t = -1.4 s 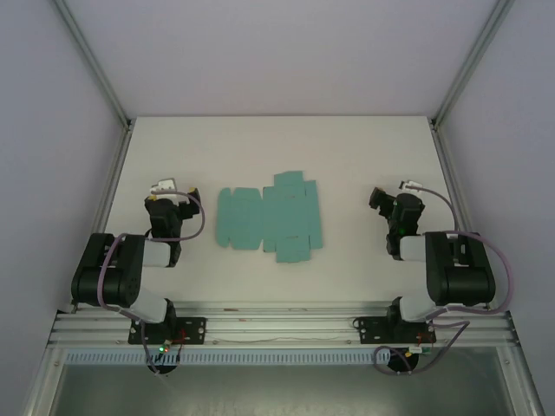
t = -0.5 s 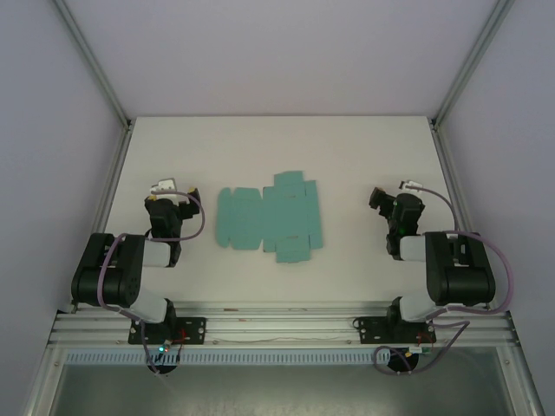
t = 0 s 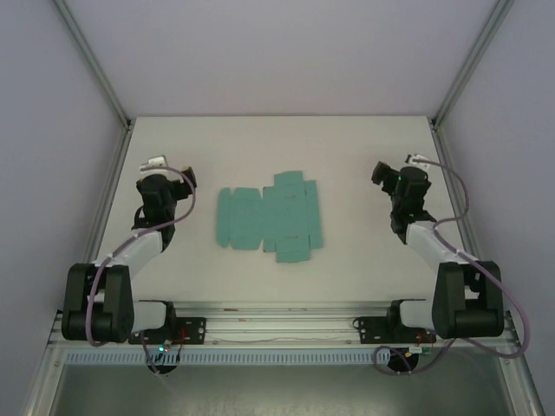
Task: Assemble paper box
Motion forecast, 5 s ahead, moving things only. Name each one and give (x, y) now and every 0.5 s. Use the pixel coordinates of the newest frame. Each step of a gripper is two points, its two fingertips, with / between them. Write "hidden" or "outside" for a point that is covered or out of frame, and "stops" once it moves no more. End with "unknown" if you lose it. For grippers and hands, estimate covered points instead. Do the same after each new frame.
teal paper box: (271, 217) (271, 216) (271, 216) (272, 215) (272, 206) (270, 186) (269, 173) (271, 176) (273, 204) (271, 218) (270, 225)
robot's left gripper: (154, 173)/(186, 167) (193, 192)/(221, 188) (211, 207)/(235, 203) (233, 209)/(243, 206) (238, 203)/(238, 203) (229, 181)/(230, 181) (226, 175)/(226, 175) (217, 179)/(224, 177) (184, 205)/(209, 194) (201, 204)/(224, 195) (232, 178)/(249, 169)
robot's right gripper: (379, 166)/(410, 171) (307, 188)/(322, 187) (295, 211)/(305, 211) (295, 209)/(305, 208) (299, 207)/(310, 207) (319, 178)/(336, 178) (319, 183)/(326, 180) (321, 183)/(322, 183) (313, 201)/(313, 201) (304, 197)/(304, 197) (296, 196)/(296, 196)

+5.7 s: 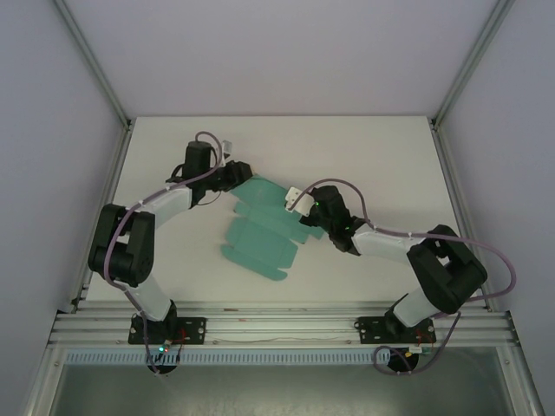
robot's left gripper: (252, 173)/(256, 171) (262, 185)/(269, 185) (259, 187)/(272, 185) (202, 199)/(226, 191) (208, 210)/(230, 203) (223, 209)/(240, 206) (216, 205)/(233, 205) (231, 205)/(239, 206) (242, 200)/(242, 200) (251, 205)/(251, 205) (265, 213)/(272, 218)
robot's right gripper: (296, 196)/(296, 196) (296, 197)/(296, 196) (296, 195)/(296, 195) (298, 195)/(298, 194) (299, 198)/(299, 198) (301, 196)/(301, 196) (301, 201)/(301, 201) (301, 201)/(302, 201) (302, 196)/(303, 196) stops

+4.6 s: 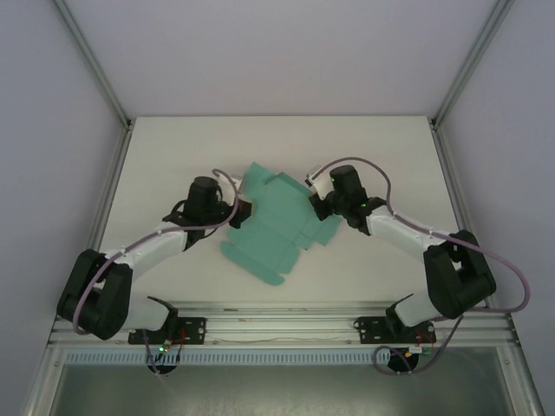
robot's left gripper: (254, 204)/(254, 204) (267, 217)/(274, 222) (250, 196)/(275, 211) (185, 191)/(213, 182) (191, 190)/(217, 180) (218, 186)/(235, 183) (239, 194)/(251, 196) (248, 200)/(258, 204) (255, 192)/(261, 194) (259, 188)/(261, 189) (263, 186)/(267, 188)
robot's right gripper: (308, 195)/(308, 195) (304, 196)/(304, 195) (304, 196)/(304, 195) (287, 191)/(287, 191) (280, 190)/(280, 189) (282, 189)/(282, 189) (285, 189)/(285, 189) (285, 190)/(285, 189) (286, 192)/(286, 192) stops

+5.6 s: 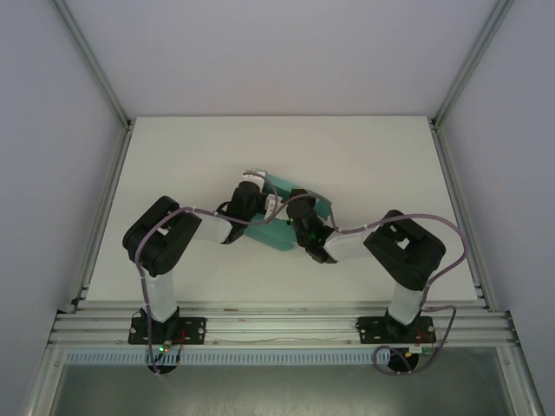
teal paper box: (282, 211) (280, 213) (279, 217) (279, 226) (280, 233) (280, 235) (281, 233) (276, 220) (270, 214) (268, 214) (265, 211)
robot's left gripper: (262, 185)/(262, 185) (255, 189)/(262, 191) (261, 189)/(262, 189) (262, 195)/(263, 195) (274, 205)/(274, 205) (274, 204)/(275, 204) (275, 202)/(276, 203) (263, 191)/(264, 192) (250, 190)/(251, 190) (249, 190)/(250, 190) (246, 185)/(248, 185)
robot's right gripper: (290, 190)/(290, 190) (288, 192)/(288, 192) (289, 191)/(289, 191) (287, 207)/(303, 177) (292, 180)/(320, 163) (276, 200)/(298, 185) (276, 204)/(298, 186) (296, 192)/(325, 179) (305, 196)/(336, 186) (281, 188)/(310, 179) (293, 185)/(324, 180)

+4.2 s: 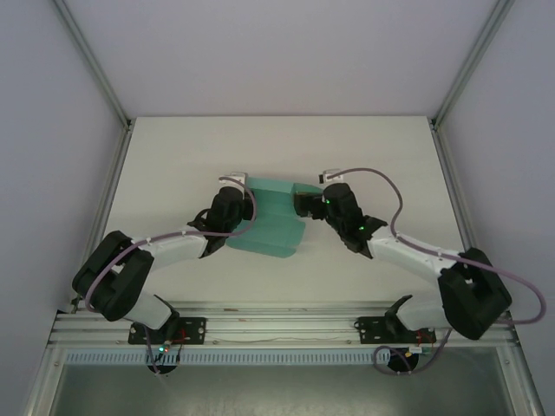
teal paper box: (270, 216) (267, 213) (264, 210) (263, 207) (263, 205) (261, 206) (261, 210) (261, 207) (260, 212) (258, 215) (253, 218)
robot's left gripper: (250, 191)/(251, 191) (249, 189)/(250, 189) (239, 185)/(240, 185) (233, 188)/(234, 188) (233, 186)/(234, 185) (235, 189)/(236, 189) (238, 190)/(239, 190) (236, 186)/(237, 186) (235, 189)/(236, 189) (238, 189)/(239, 189) (240, 192)/(241, 192)
robot's right gripper: (296, 198)/(325, 188) (281, 183)/(311, 177) (308, 185)/(339, 181) (312, 200)/(342, 195) (305, 196)/(335, 189) (292, 193)/(320, 182) (280, 193)/(307, 177) (300, 198)/(329, 183) (326, 203)/(345, 190) (303, 201)/(310, 191) (282, 208)/(287, 197)

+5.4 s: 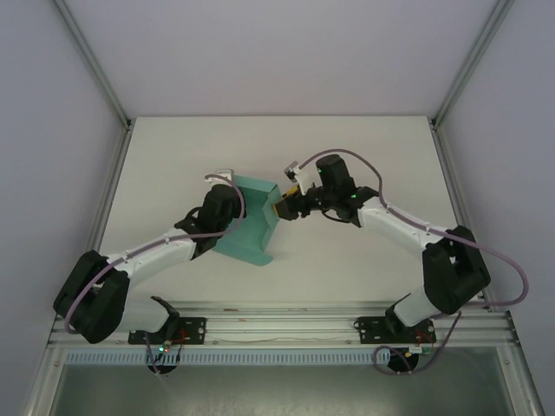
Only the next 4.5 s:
teal paper box: (247, 218) (243, 218) (244, 209) (245, 200) (247, 198) (248, 200) (252, 209) (255, 211) (259, 210) (263, 207)
robot's left gripper: (237, 189)/(238, 189) (231, 191)/(232, 191) (220, 185)/(221, 184) (221, 182)/(222, 181) (218, 176)/(219, 175) (222, 177)/(223, 176) (231, 185)/(232, 185) (236, 189)/(237, 189) (238, 192)/(239, 192) (244, 190)/(245, 190)
robot's right gripper: (271, 210)/(278, 197) (267, 209)/(278, 195) (282, 210)/(302, 200) (268, 203)/(277, 198) (276, 201)/(276, 201) (287, 205)/(300, 196) (288, 201)/(302, 184) (272, 205)/(281, 188) (277, 187)/(280, 185) (288, 179)/(290, 179)

